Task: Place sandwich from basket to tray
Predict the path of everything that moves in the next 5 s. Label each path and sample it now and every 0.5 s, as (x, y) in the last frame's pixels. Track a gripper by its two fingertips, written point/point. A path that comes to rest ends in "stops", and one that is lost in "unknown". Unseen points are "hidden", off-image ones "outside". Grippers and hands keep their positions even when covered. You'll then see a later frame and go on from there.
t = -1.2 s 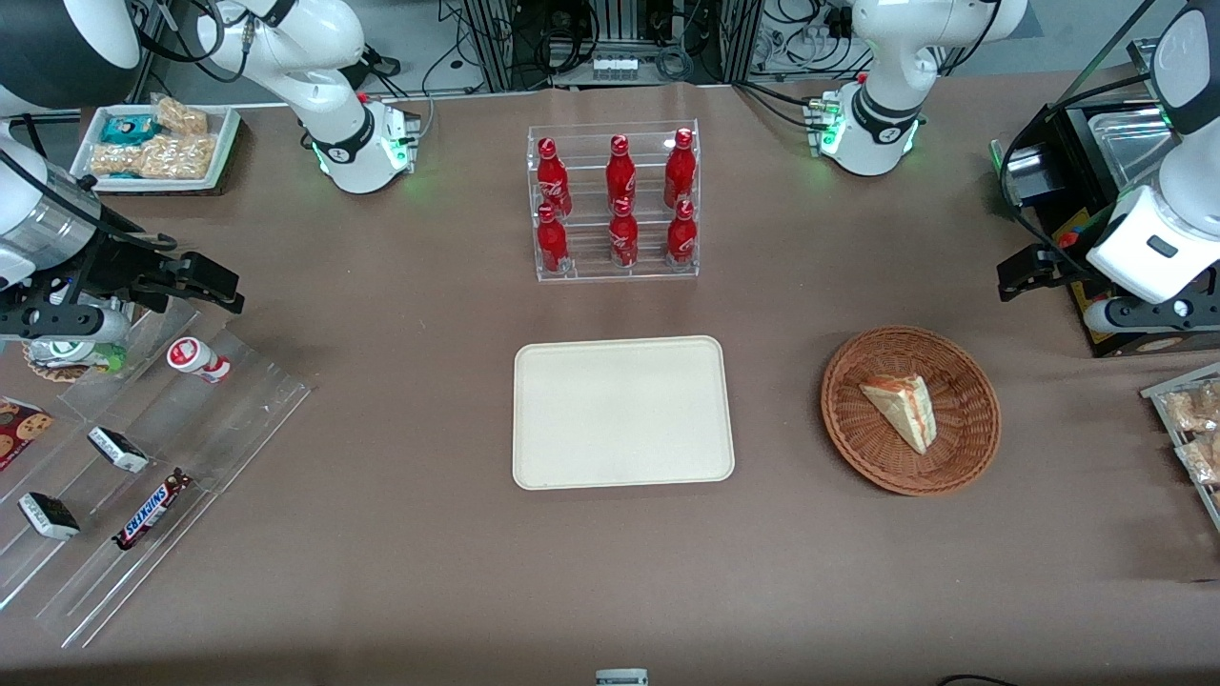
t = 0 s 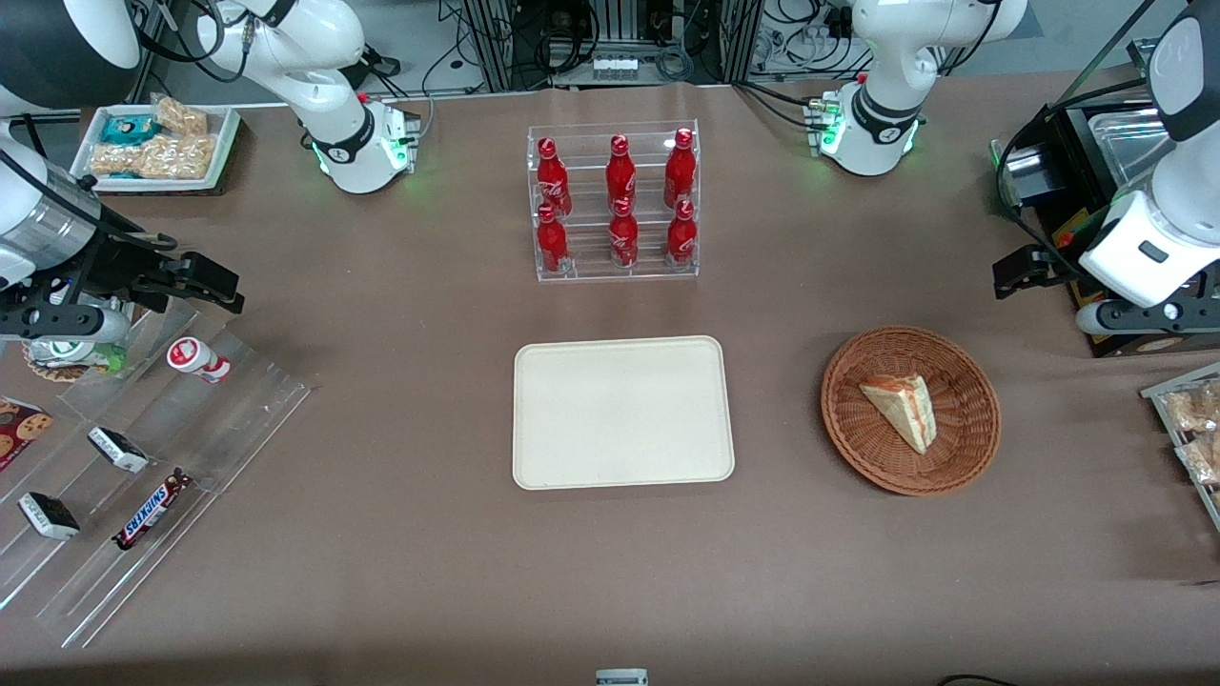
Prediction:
triangular sandwich: (904, 408) (904, 408) (904, 408) (904, 408) (904, 408) (902, 409) (873, 409) (767, 417) (682, 420) (642, 416) (629, 417)
gripper: (1001, 291)/(1078, 289) (972, 317)/(1042, 315) (933, 360)/(993, 353) (905, 385)/(951, 359) (894, 411)/(925, 376) (904, 403)/(915, 392) (875, 400)/(885, 392) (764, 400)/(771, 397) (672, 405)/(680, 403) (639, 389)/(647, 388) (628, 399)/(636, 398)

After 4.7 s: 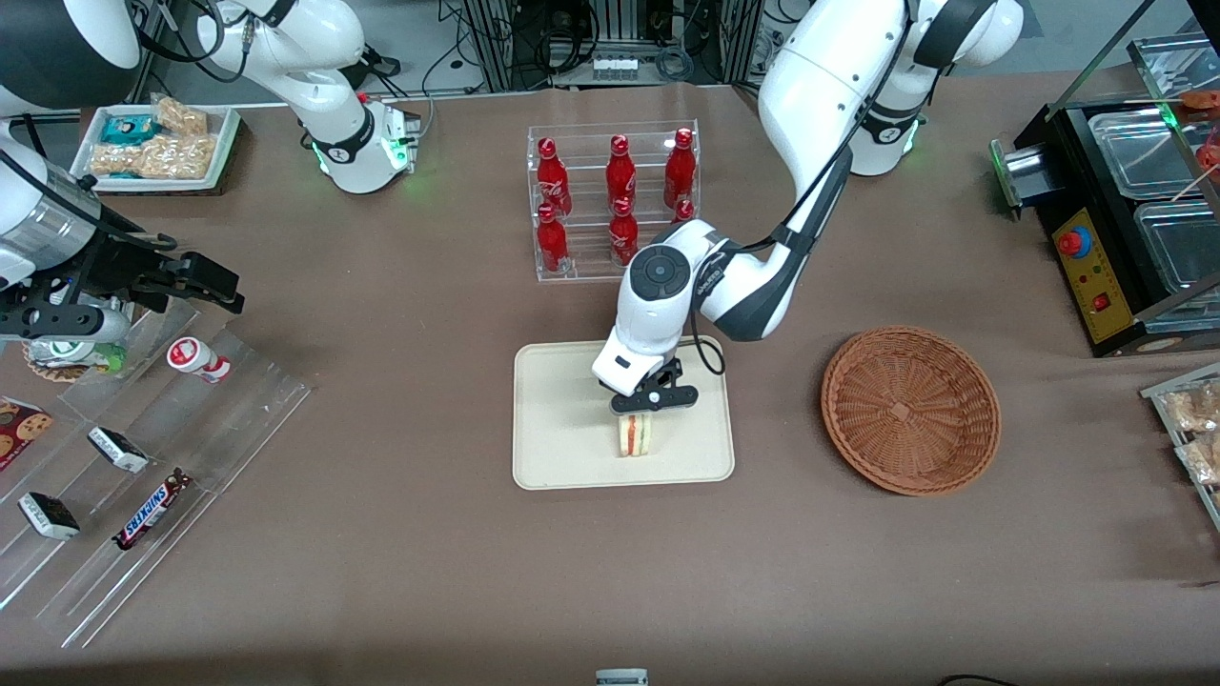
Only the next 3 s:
gripper: (632, 394)/(640, 393) (623, 400)/(636, 398) (599, 392)/(651, 386) (639, 351)/(702, 340) (753, 377)/(817, 359) (890, 360)/(956, 346) (992, 307)/(1064, 297)

